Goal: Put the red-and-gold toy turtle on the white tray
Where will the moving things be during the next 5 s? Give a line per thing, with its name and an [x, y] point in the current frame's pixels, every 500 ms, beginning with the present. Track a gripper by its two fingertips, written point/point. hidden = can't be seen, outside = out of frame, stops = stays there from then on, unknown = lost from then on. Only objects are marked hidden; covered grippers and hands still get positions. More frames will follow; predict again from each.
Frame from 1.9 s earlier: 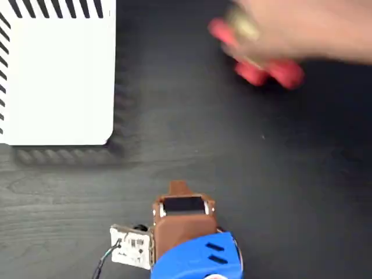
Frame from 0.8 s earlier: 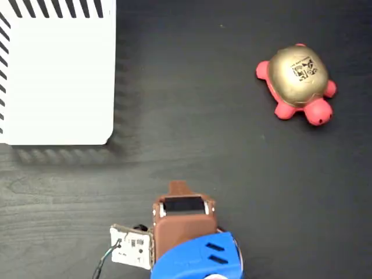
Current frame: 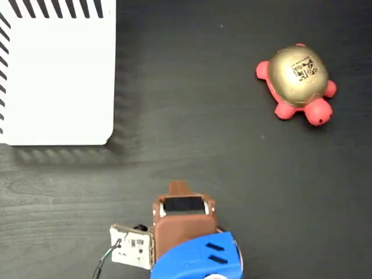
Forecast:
brown robot gripper: [178, 183]/[179, 189] [178, 183]/[179, 189] [178, 183]/[179, 189] [178, 183]/[179, 189] [171, 183]/[173, 190] [200, 147]/[199, 154] [255, 79]/[253, 97] [294, 44]/[287, 74] [307, 48]/[292, 91] [303, 50]/[288, 96] [301, 53]/[287, 98]

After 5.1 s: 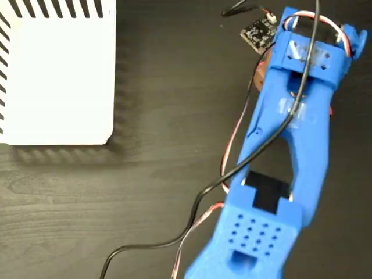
red-and-gold toy turtle: [298, 83] [265, 73] [209, 56] [153, 38] [53, 31] [45, 48] [52, 62] [54, 56] stops
brown robot gripper: [302, 53]/[288, 98] [264, 46]/[256, 88] [202, 29]/[202, 71] [140, 13]/[149, 55] [36, 8]/[53, 48] [27, 24]/[46, 65] [34, 34]/[54, 78] [33, 26]/[55, 76] [45, 30]/[65, 74] [109, 80]/[118, 99] [147, 135]/[150, 145]

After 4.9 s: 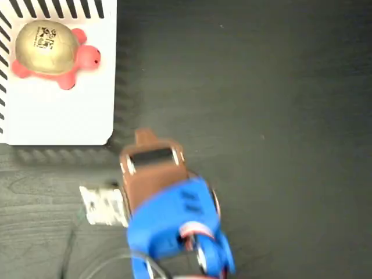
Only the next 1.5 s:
brown robot gripper: [144, 130]/[147, 140] [155, 149]/[157, 158] [166, 168]/[167, 176] [176, 185]/[176, 192]

